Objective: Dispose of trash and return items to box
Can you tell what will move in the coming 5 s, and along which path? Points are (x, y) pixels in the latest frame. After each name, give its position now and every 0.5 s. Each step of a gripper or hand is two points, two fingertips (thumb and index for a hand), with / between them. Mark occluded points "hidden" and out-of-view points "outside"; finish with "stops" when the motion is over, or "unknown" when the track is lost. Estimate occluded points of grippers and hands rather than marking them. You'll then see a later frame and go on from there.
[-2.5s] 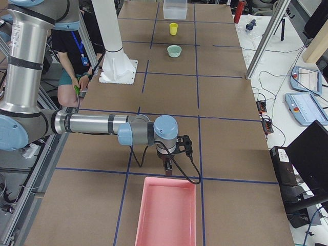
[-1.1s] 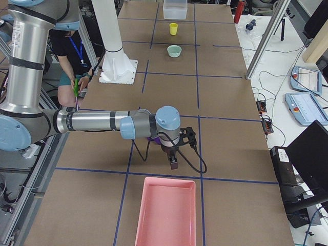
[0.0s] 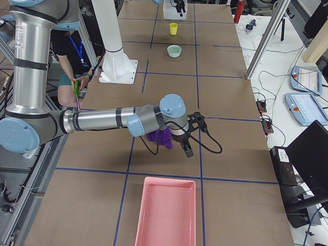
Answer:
yellow cup: (174, 29) (174, 29) (174, 29) (174, 29) (174, 20) (175, 12) (179, 3) (179, 1) (177, 3) (174, 7) (171, 10)
right gripper: (181, 16)/(184, 13) (178, 21)/(180, 18) (174, 26)/(176, 24) (174, 25)/(175, 24) (175, 17)/(176, 16) (175, 11)/(176, 10) outside outside outside outside (172, 7)/(174, 6)
hand on the left: (77, 80)/(75, 88) (77, 80)/(75, 88) (77, 80)/(75, 88) (77, 80)/(75, 88) (77, 80)/(75, 88) (77, 80)/(75, 88) (77, 80)/(75, 88) (77, 80)/(75, 88) (78, 84)/(76, 91) (79, 89)/(77, 96) (79, 95)/(79, 100)

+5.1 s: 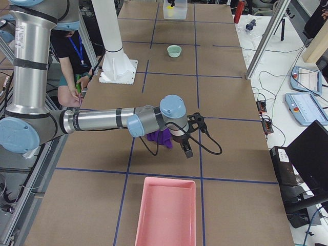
purple cloth: (161, 134) (161, 134) (161, 134) (161, 134) (161, 134) (161, 134) (161, 134) (161, 134) (161, 134) (164, 136) (168, 138)
left gripper: (190, 158)/(190, 155) (188, 148)/(187, 145) (185, 137)/(184, 134) (174, 136)/(173, 132) (172, 133)/(170, 130) (170, 131)/(168, 128) (168, 129)/(165, 126) (166, 129)/(163, 125) (164, 128)/(162, 125) (166, 131)/(165, 129) (172, 133)/(172, 131)

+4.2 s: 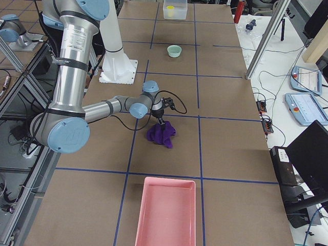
purple cloth: (161, 134) (166, 137) (170, 140) (172, 150) (164, 184) (165, 199) (167, 208) stops
left gripper: (163, 130)/(162, 128) (169, 132)/(169, 130) (175, 135)/(175, 132) (178, 147)/(179, 145) (174, 186)/(175, 183) (177, 200)/(177, 195) (180, 208)/(179, 201) (178, 208)/(178, 201) (177, 208)/(176, 201) stops
right gripper: outside outside outside outside outside outside outside outside (193, 15)/(195, 12) (190, 21)/(191, 18) (183, 32)/(184, 30)

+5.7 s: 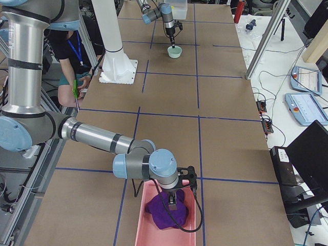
pale green bowl: (175, 52) (180, 33) (186, 13) (186, 3) (181, 1) (178, 0) (176, 1) (176, 5) (177, 9) stops
left gripper: (173, 210)/(173, 203) (173, 209)/(173, 202) (174, 208)/(173, 201) (174, 207)/(174, 200) (176, 206)/(175, 199) (176, 206)/(176, 198) (176, 206)/(176, 198) (177, 205)/(176, 197) (178, 203)/(177, 196) (178, 195)/(177, 189) (178, 188)/(177, 182)

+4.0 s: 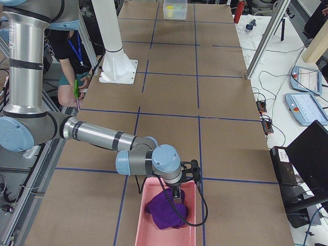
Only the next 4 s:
left gripper: (178, 203)/(177, 196) (178, 196)/(177, 189) (178, 188)/(177, 182) (177, 185)/(177, 179) (176, 185)/(176, 179) (174, 185)/(174, 178) stops
hand on the right: (79, 81)/(78, 89) (80, 81)/(78, 89) (80, 81)/(78, 89) (80, 82)/(79, 90) (81, 85)/(80, 91) (81, 87)/(82, 93) stops

